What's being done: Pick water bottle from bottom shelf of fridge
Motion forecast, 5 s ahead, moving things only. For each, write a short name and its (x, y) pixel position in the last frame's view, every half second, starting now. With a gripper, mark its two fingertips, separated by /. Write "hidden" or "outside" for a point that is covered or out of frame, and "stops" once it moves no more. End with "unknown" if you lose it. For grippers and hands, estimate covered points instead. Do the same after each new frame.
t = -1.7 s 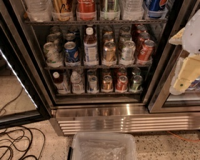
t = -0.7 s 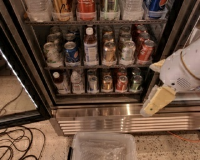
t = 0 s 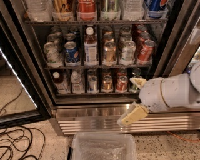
robot gripper: (130, 79)/(120, 123) (122, 77)/(108, 117) (117, 79)/(101, 118) (114, 84)/(97, 122) (113, 92)/(92, 127) (107, 97)/(83, 131) (93, 98)/(68, 132) (83, 100)/(56, 133) (76, 104)/(48, 134) (73, 106)/(43, 134) (77, 105)/(47, 130)

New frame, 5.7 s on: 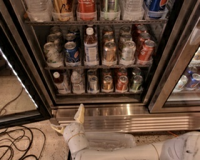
robot gripper: (82, 104)/(51, 125) (81, 102)/(55, 116) (78, 100)/(60, 108) (80, 98)/(60, 104) (82, 96)/(61, 100) (83, 94)/(63, 97) (84, 92)/(65, 93) (85, 89)/(65, 91) (86, 86)/(67, 88) (87, 84)/(69, 85) (87, 82)/(69, 83)

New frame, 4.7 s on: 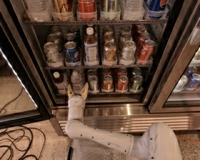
clear plastic water bottle: (77, 82) (77, 82) (78, 83) (78, 83) (79, 83) (79, 88) (79, 92) (74, 106) (75, 115) (75, 124) (82, 116)
robot gripper: (87, 83)/(69, 84) (87, 81)/(69, 82) (86, 81)/(70, 82) (86, 81)/(71, 82) (85, 81)/(72, 82) (86, 83)/(72, 87) (86, 85)/(72, 91) (79, 96)/(65, 106) (79, 105)/(64, 117) (78, 113)/(63, 127) (84, 108)/(70, 119)

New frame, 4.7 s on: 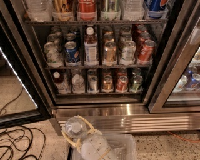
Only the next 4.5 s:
clear plastic water bottle: (75, 128) (86, 111) (87, 93) (83, 76) (89, 61) (98, 45) (107, 24) (107, 26) (104, 25) (98, 44)
robot gripper: (78, 116)/(62, 130) (88, 104)/(73, 113) (89, 88)/(75, 96) (85, 70)/(72, 79) (91, 57)/(77, 66) (100, 44)/(86, 52) (108, 24)/(95, 33) (108, 25)/(94, 36) (105, 23)/(92, 37) (98, 39)/(89, 60)

